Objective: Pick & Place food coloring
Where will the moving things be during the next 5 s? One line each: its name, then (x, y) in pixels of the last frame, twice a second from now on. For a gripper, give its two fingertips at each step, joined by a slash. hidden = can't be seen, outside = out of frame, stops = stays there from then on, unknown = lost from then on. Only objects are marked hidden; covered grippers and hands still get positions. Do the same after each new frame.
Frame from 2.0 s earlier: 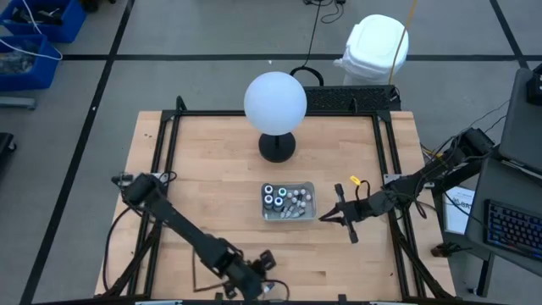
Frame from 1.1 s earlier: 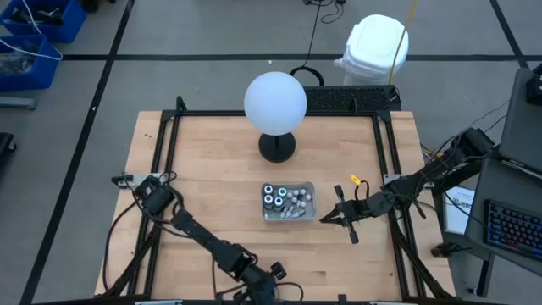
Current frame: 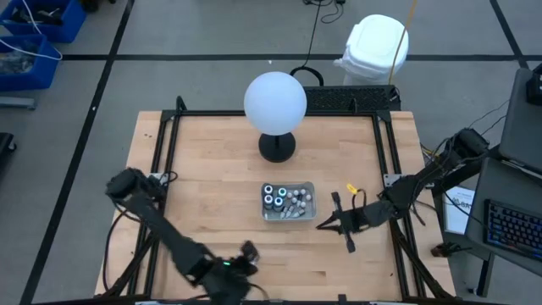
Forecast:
robot's left gripper: (261, 270)/(260, 272) (233, 258)/(233, 259) (230, 255)/(230, 258) (231, 255)/(230, 258) (231, 255)/(230, 258) (231, 255)/(230, 258) (231, 255)/(230, 258) (238, 254)/(238, 257) (228, 284)/(227, 287) (249, 290)/outside (267, 285)/outside
robot's right gripper: (317, 228)/(317, 228) (280, 258)/(279, 257) (265, 265)/(258, 255) (261, 260)/(254, 251) (257, 265)/(250, 257) (260, 267)/(256, 263) (261, 266)/(259, 263) (255, 285)/(253, 282) outside outside outside

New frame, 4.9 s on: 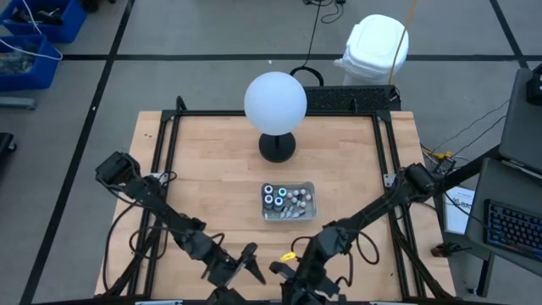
small food coloring bottle: hidden (261, 282) (259, 261) (257, 247) (255, 240) (253, 236) (252, 244) (253, 244) (265, 244) (295, 224) (297, 216)
robot's left gripper: (266, 288)/outside (263, 265)/(256, 283) (251, 251)/(250, 264) (260, 244)/(258, 256) (264, 238)/(262, 249) (255, 225)/(257, 234) (240, 213)/(247, 224) (239, 213)/(246, 223) (254, 210)/(259, 221) (265, 218)/(268, 225) (275, 217)/(277, 219)
robot's right gripper: outside (261, 299)/(258, 295) (254, 263)/(253, 260) (249, 251)/(248, 247) (246, 248)/(246, 244) (244, 244)/(243, 240) (247, 250)/(246, 246) (247, 245)/(247, 241) (259, 254)/(258, 250) (297, 221)/(296, 217) (292, 221)/(291, 217)

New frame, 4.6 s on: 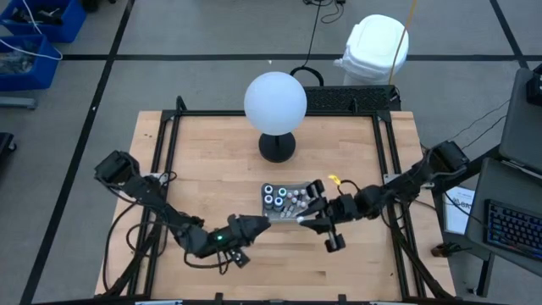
small food coloring bottle: (302, 219) (296, 215) (290, 211) (288, 208) (287, 205) (286, 204) (284, 203) (283, 202) (281, 204) (280, 203) (280, 200)
robot's left gripper: (269, 218)/(271, 223) (276, 222)/(279, 223) (286, 209)/(288, 211) (288, 208)/(292, 213) (290, 201)/(294, 207) (291, 203)/(294, 209) (291, 202)/(293, 206) (289, 200)/(292, 205) (247, 176)/(256, 190) (249, 172)/(251, 189) (266, 176)/(264, 197)
robot's right gripper: (299, 220)/(298, 216) (290, 218)/(289, 214) (287, 212)/(286, 208) (284, 205)/(284, 201) (285, 206)/(284, 202) (284, 202)/(283, 198) (283, 203)/(283, 199) (282, 204)/(281, 200) (279, 210)/(278, 206) (278, 200)/(278, 196) (278, 202)/(278, 198)

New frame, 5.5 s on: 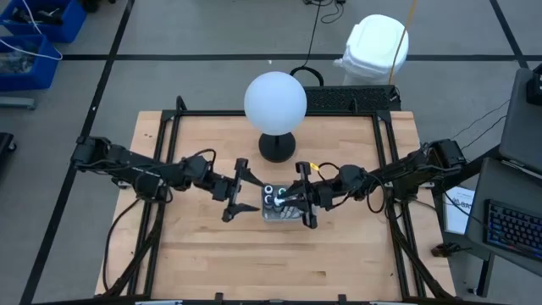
robot's left gripper: (267, 187)/(261, 209) (268, 181)/(263, 204) (282, 188)/(275, 209) (280, 196)/(276, 208) (279, 199)/(276, 206) (279, 200)/(275, 209) (273, 205)/(268, 214) (273, 201)/(267, 216) (272, 201)/(267, 215) (278, 191)/(274, 204) (278, 192)/(274, 205)
robot's right gripper: (279, 203)/(278, 199) (279, 203)/(279, 200) (279, 205)/(279, 202) (279, 204)/(279, 201) (278, 204)/(278, 201) (278, 206)/(278, 202) (281, 213)/(282, 210) (282, 211)/(282, 208) (286, 214)/(286, 211) (278, 203)/(278, 200) (276, 200)/(276, 197)

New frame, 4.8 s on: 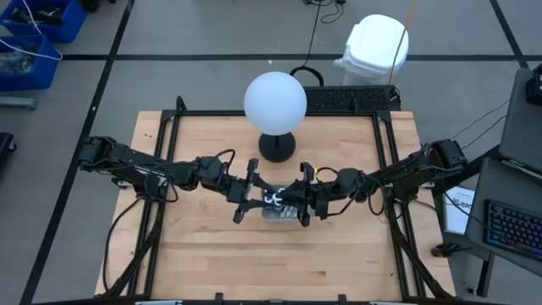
robot's left gripper: (278, 192)/(274, 205) (278, 192)/(275, 203) (277, 195)/(275, 202) (277, 194)/(275, 201) (277, 195)/(275, 200) (277, 195)/(275, 200) (277, 194)/(276, 198) (277, 192)/(276, 197) stops

